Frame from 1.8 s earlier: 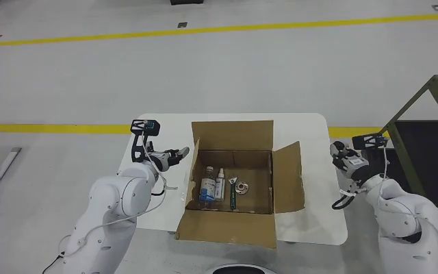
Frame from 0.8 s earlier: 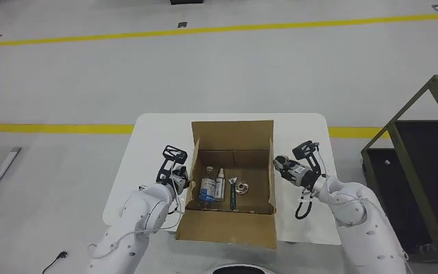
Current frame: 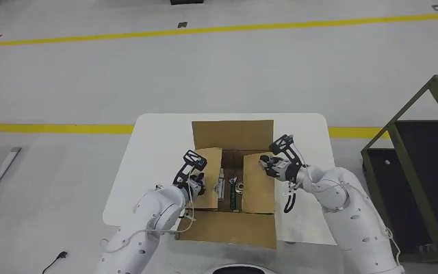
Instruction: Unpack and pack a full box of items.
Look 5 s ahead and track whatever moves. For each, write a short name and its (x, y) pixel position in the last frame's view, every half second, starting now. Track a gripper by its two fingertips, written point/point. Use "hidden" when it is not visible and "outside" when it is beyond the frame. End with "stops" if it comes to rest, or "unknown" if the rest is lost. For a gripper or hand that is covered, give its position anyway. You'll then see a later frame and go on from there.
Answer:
left gripper: (208, 186)/(203, 173) (210, 189)/(207, 175) (210, 179)/(190, 162) (211, 178)/(188, 159) (207, 192)/(186, 165) (201, 210)/(182, 172) (189, 228)/(175, 185) (183, 246)/(173, 205) (183, 247)/(176, 208) (193, 236)/(191, 214) (204, 210)/(194, 186)
right gripper: (259, 162)/(262, 157) (262, 162)/(264, 157) (259, 160)/(262, 154) (253, 159)/(255, 153) (248, 160)/(251, 154) (244, 160)/(248, 154) (244, 160)/(248, 154) (244, 158)/(247, 152) (246, 157)/(249, 151) (250, 155)/(253, 149) (260, 146)/(263, 140)

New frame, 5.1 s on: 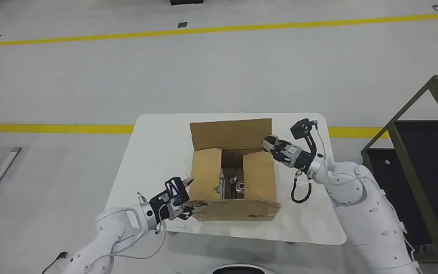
left gripper: (206, 205)/(194, 179) (204, 197)/(190, 175) (202, 189)/(186, 170) (201, 187)/(185, 169) (199, 186)/(181, 168) (195, 186)/(176, 168) (190, 187)/(171, 169) (186, 187)/(167, 171) (188, 186)/(169, 171) (190, 183)/(170, 169) (190, 171)/(166, 157)
right gripper: (263, 144)/(266, 138) (265, 134)/(268, 129) (268, 124)/(271, 119) (264, 125)/(266, 119) (255, 145)/(257, 139) (246, 158)/(248, 152) (236, 166)/(238, 160) (229, 173)/(231, 167) stops

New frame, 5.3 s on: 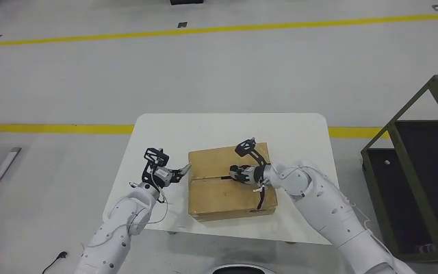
left gripper: (191, 164)/(163, 149) (201, 162)/(172, 143) (203, 163)/(174, 143) (205, 164)/(176, 143) (207, 165)/(178, 142) (199, 184)/(172, 161) (197, 192)/(174, 170) stops
right gripper: (229, 173)/(231, 168) (231, 172)/(233, 166) (236, 171)/(241, 164) (242, 169)/(249, 161) (248, 168)/(257, 159) (243, 167)/(249, 158) (237, 172)/(244, 164) (236, 176)/(243, 168) (233, 177)/(239, 169) (226, 177)/(231, 170) (233, 168)/(238, 161)

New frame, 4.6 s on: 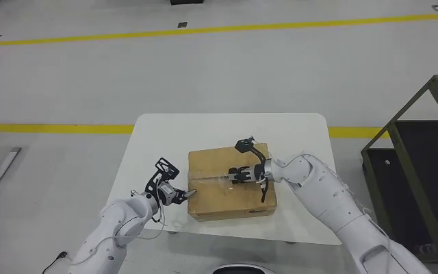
brown cardboard box: (231, 182) (235, 179) (240, 177) stops
left gripper: (196, 190)/(175, 171) (196, 190)/(175, 171) (196, 190)/(174, 170) (195, 189)/(173, 169) (196, 190)/(174, 170) (191, 187)/(167, 167) (186, 184)/(159, 165) stops
right gripper: (225, 177)/(230, 171) (235, 165)/(240, 158) (242, 168)/(245, 162) (243, 166)/(249, 159) (253, 161)/(258, 153) (238, 160)/(242, 153) (220, 162)/(222, 157) (217, 168)/(219, 163) (216, 167)/(218, 162) (215, 166)/(217, 161) (219, 171)/(220, 165)

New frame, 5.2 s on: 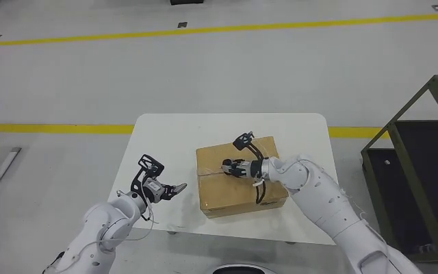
brown cardboard box: (241, 177) (241, 177) (241, 177) (241, 177) (241, 177) (241, 177) (241, 177) (241, 177) (239, 177) (232, 178) (225, 180)
left gripper: (187, 184)/(160, 165) (186, 182)/(159, 164) (182, 181)/(153, 163) (182, 181)/(153, 163) (182, 181)/(153, 163) (182, 181)/(153, 163) (182, 181)/(153, 163) (182, 181)/(153, 163) (181, 179)/(151, 162) (173, 169)/(141, 155) (165, 160)/(130, 148)
right gripper: (222, 168)/(224, 162) (224, 153)/(227, 147) (206, 170)/(209, 164) (203, 174)/(210, 167) (212, 160)/(216, 154) (223, 161)/(225, 156) (229, 165)/(231, 159) (242, 165)/(245, 159) (287, 149)/(291, 144) (298, 152)/(302, 147) (310, 155)/(314, 151)

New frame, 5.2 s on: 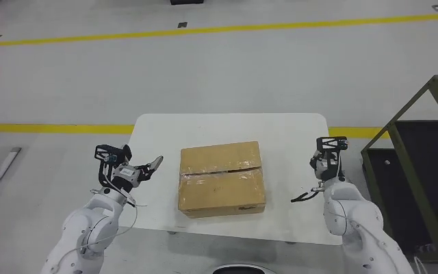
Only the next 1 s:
right gripper: (314, 156)/(318, 152) (340, 161)/(345, 157) (370, 164)/(377, 162)

